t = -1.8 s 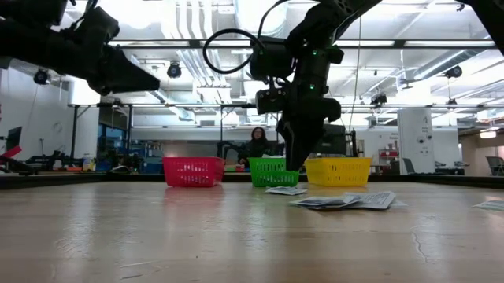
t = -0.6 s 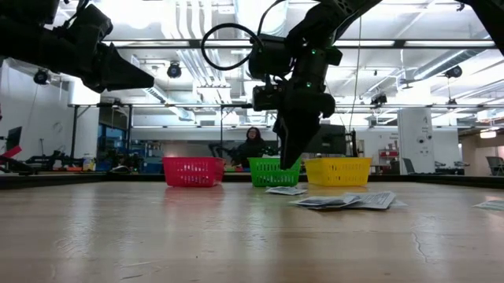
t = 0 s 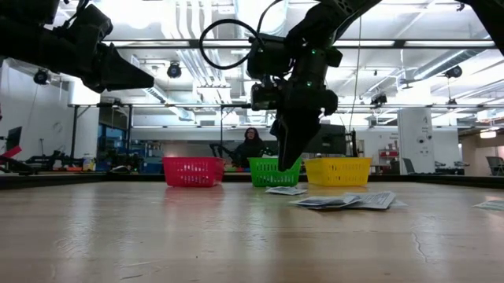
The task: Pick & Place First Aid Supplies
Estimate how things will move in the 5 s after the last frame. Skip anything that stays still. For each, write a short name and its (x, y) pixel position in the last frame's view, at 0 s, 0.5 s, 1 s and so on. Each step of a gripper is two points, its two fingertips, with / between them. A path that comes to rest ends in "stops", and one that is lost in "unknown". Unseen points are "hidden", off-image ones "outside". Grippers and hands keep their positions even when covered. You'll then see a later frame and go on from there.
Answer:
robot's right gripper: (287, 165)/(283, 169) (286, 164)/(280, 169) (289, 168)/(284, 173) (291, 172)/(286, 177) (289, 172)/(284, 176) (293, 177)/(287, 181) (283, 178)/(277, 179) (291, 188)/(285, 187) (289, 189)/(285, 188) stops

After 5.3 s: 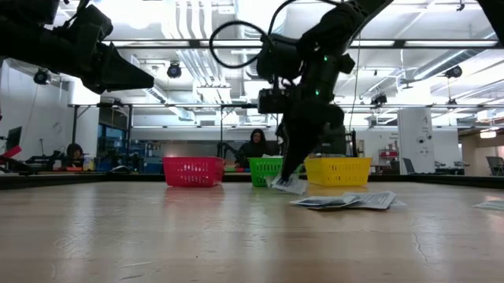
small white and blue packet: (287, 184) (287, 188) (285, 191) (282, 189) (283, 191) (283, 191) (283, 191) (283, 191) (283, 190) (276, 174) (269, 150)
robot's right gripper: (286, 175)/(286, 175) (280, 164)/(280, 164) (286, 190)/(286, 190) (280, 184)/(280, 184) (282, 183)/(278, 185) (279, 184)/(276, 185) (275, 183)/(273, 184) (279, 185)/(276, 186) (277, 186)/(277, 186) (274, 174)/(274, 174) (259, 134)/(259, 134)

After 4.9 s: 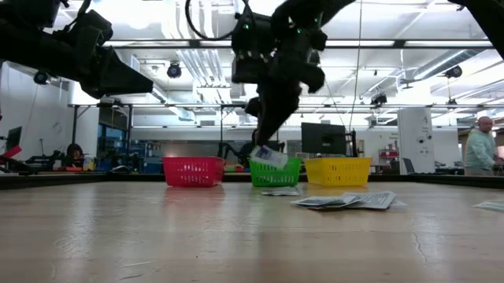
small white and blue packet: (269, 157) (279, 133) (283, 132) (267, 142) (269, 151) hidden hidden hidden hidden hidden hidden
small white and blue packet: (281, 192) (281, 192) (281, 192) (281, 192) (281, 192) (281, 192) (281, 192) (281, 192) (278, 174) (276, 156) (273, 110)
robot's right gripper: (261, 143)/(261, 143) (274, 115)/(274, 115) (272, 117)/(272, 117) (270, 136)/(270, 136) (267, 140)/(267, 140) (273, 112)/(270, 117) (273, 117)/(265, 122) (291, 165)/(282, 169) (288, 191)/(281, 192) (287, 199)/(287, 199) (276, 132)/(276, 132)

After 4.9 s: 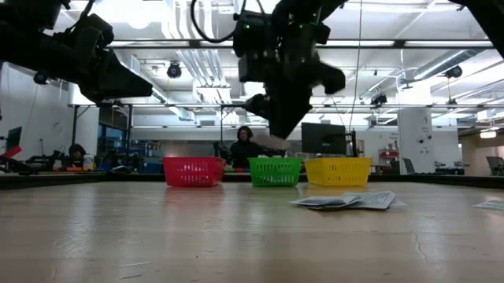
small white and blue packet: (273, 142) (272, 37) (270, 64) (268, 132) (273, 157) stops
robot's right gripper: (278, 148)/(278, 148) outside (274, 126)/(274, 126) (268, 139)/(268, 139) (275, 159)/(275, 159) (269, 149)/(268, 149) (277, 110)/(276, 113) (262, 81)/(262, 82) (283, 95)/(283, 95) (326, 91)/(326, 91) (351, 106)/(351, 106)

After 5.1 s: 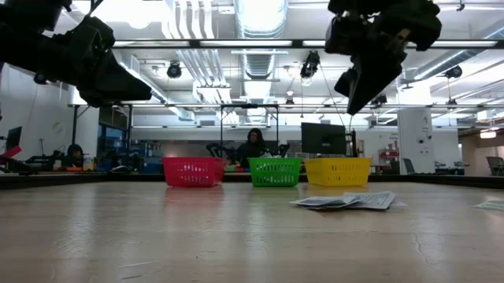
small white and blue packet: (320, 200) (320, 200) (320, 200) (320, 200) (320, 200) (322, 201) (319, 201) (309, 200) (301, 199) stops
flat white sachet: (328, 204) (328, 204) (328, 204) (328, 204) (328, 204) (328, 204) (323, 204) (308, 203) (295, 202) stops
robot's right gripper: (352, 111)/(352, 111) (350, 119)/(343, 124) (334, 176)/(315, 181) (314, 184)/(299, 187) (324, 188)/(308, 191) (326, 198)/(312, 200) (320, 202)/(315, 202) (318, 203)/(318, 203) (312, 191)/(312, 191) (311, 187)/(311, 187) (311, 186)/(310, 186)

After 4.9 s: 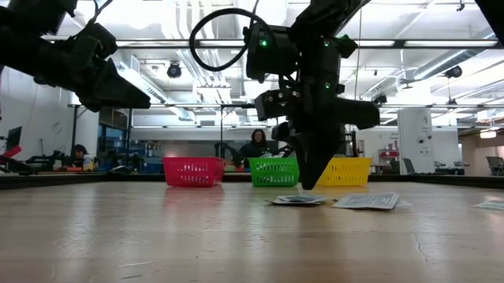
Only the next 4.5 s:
small white and blue packet: (302, 199) (302, 199) (302, 199) (301, 200) (299, 193) (301, 158) (273, 121) (275, 138) (275, 148) (274, 155)
robot's right gripper: (309, 187)/(309, 187) (314, 179)/(306, 180) (308, 168)/(296, 171) (315, 210)/(304, 209) (310, 214)/(310, 213) (305, 161)/(305, 161) (275, 119)/(275, 119) (281, 134)/(281, 134) (276, 157)/(276, 157) (277, 157)/(278, 155)

